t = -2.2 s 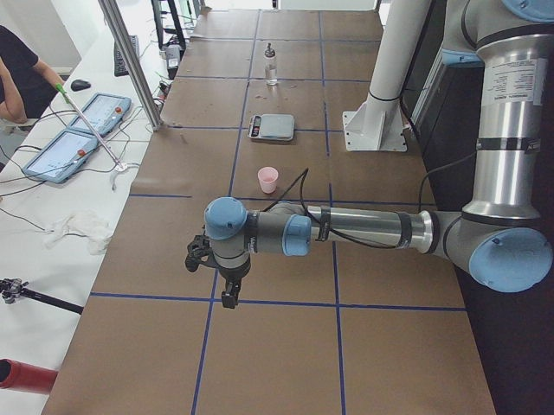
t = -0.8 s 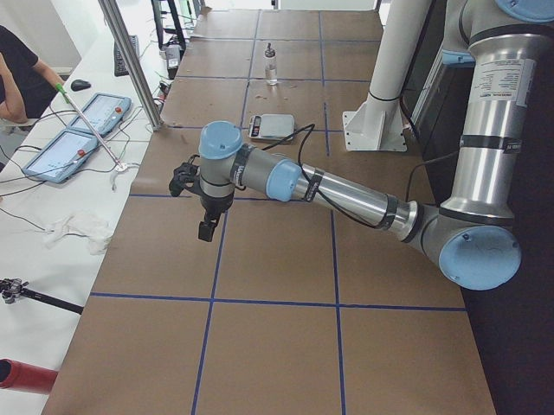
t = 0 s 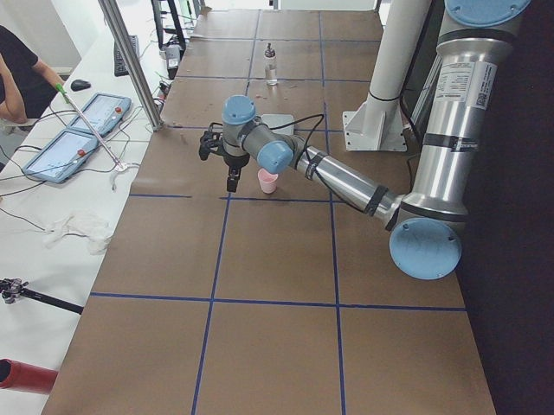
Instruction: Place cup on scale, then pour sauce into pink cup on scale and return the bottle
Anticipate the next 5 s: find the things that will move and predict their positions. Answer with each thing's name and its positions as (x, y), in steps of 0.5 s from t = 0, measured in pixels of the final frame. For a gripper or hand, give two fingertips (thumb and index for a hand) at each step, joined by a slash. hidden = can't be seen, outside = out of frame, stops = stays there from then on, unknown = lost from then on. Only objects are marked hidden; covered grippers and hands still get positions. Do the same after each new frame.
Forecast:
pink cup: (268, 180) (268, 180) (268, 180) (268, 180) (268, 180) (268, 180) (268, 180) (268, 174) (266, 155) (263, 130) (259, 104)
robot's left gripper: (234, 190)/(239, 168) (247, 184)/(248, 164) (263, 188)/(263, 169) (271, 190)/(270, 172) (271, 192)/(269, 174) (272, 195)/(271, 176) (273, 192)/(273, 181) (272, 184)/(272, 183) (265, 157)/(265, 156) (260, 116)/(260, 115) (263, 106)/(262, 106)

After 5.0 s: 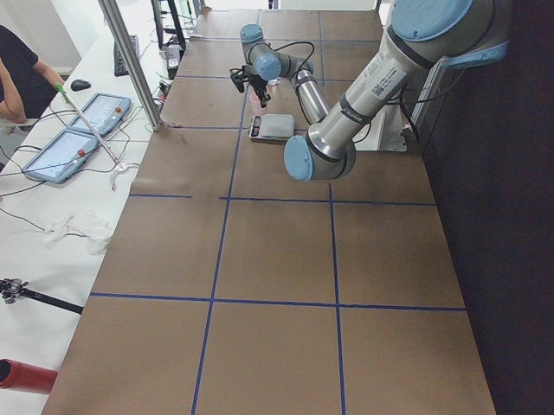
pink cup: (259, 102) (264, 107) (268, 113) (272, 117) stops
robot's left gripper: (264, 107)/(263, 107) (270, 116)/(269, 116) (274, 118)/(274, 117) (276, 120)/(276, 119) (278, 122)/(274, 115) (281, 118)/(274, 104) (274, 109)/(269, 93) (250, 120)/(249, 102) (221, 141)/(226, 124) (217, 175)/(228, 158) (222, 214)/(237, 196)
robot's right gripper: (273, 11)/(272, 5) (272, 10)/(272, 4) (272, 10)/(272, 4) (272, 10)/(271, 4) (272, 9)/(271, 4) (270, 9)/(270, 3) (272, 7)/(272, 2) (286, 23)/(286, 16) (295, 47)/(296, 39) (295, 50)/(294, 42) (288, 53)/(287, 46)

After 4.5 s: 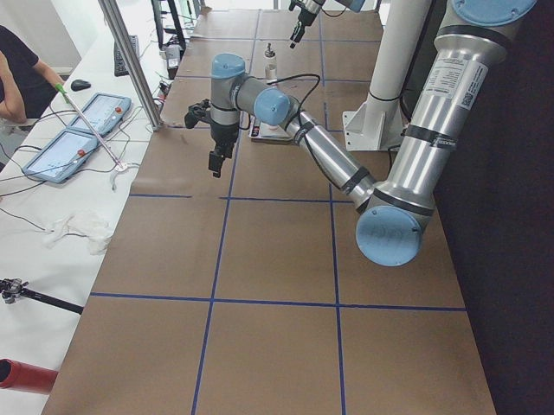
robot's left gripper: (217, 175)/(228, 158) (222, 214)/(237, 196) (210, 246)/(229, 227) (205, 256)/(224, 236) (200, 266)/(220, 245) (198, 264)/(217, 244) stops
robot's right gripper: (295, 50)/(294, 42) (288, 53)/(287, 46) (285, 58)/(283, 50) (285, 66)/(283, 57) (283, 67)/(282, 58) (282, 68)/(283, 59) (281, 72)/(282, 62) (280, 73)/(281, 63) (279, 76)/(281, 65) (277, 75)/(279, 64) (273, 76)/(275, 65)

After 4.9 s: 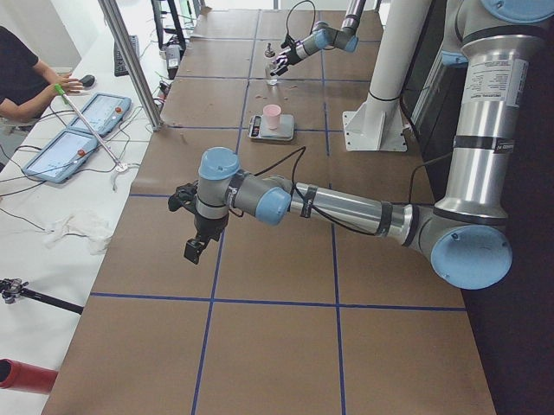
clear glass sauce bottle: (271, 66) (271, 66) (270, 65) (267, 61) (266, 53) (263, 50) (261, 50) (258, 50) (257, 55) (257, 63) (257, 71)
robot's left gripper: (195, 261)/(215, 241) (195, 261)/(215, 241) (195, 261)/(215, 241) (195, 261)/(214, 241) (195, 261)/(215, 241) (194, 263)/(214, 242) (193, 285)/(214, 262) (202, 313)/(223, 286) stops
robot's right gripper: (274, 76)/(276, 65) (271, 75)/(273, 64) (269, 74)/(272, 63) (266, 69)/(268, 61) (265, 60)/(265, 52) (262, 61)/(261, 52) (261, 62)/(258, 52) (258, 60)/(254, 48) (259, 66)/(254, 52) (259, 74)/(253, 61) (259, 81)/(252, 69)

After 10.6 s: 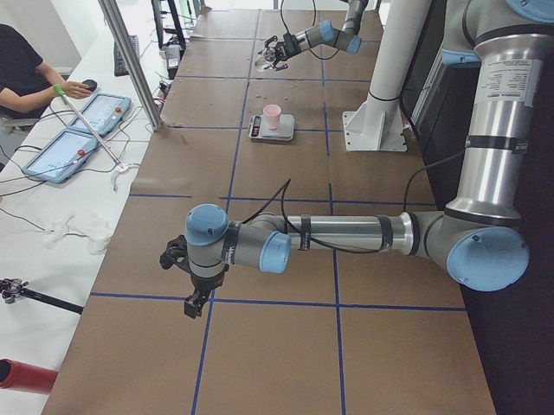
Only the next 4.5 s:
hand on the right: (84, 84)/(92, 89) (74, 81)/(81, 86) stops
robot's left gripper: (198, 313)/(218, 286) (195, 310)/(215, 283) (194, 310)/(214, 283) (191, 308)/(211, 281) stops
robot's right gripper: (267, 70)/(262, 57) (269, 59)/(263, 48) (272, 61)/(265, 52) (276, 62)/(268, 56) (273, 58)/(267, 51) (270, 55)/(265, 48) (271, 60)/(267, 53) (274, 66)/(270, 59) stops

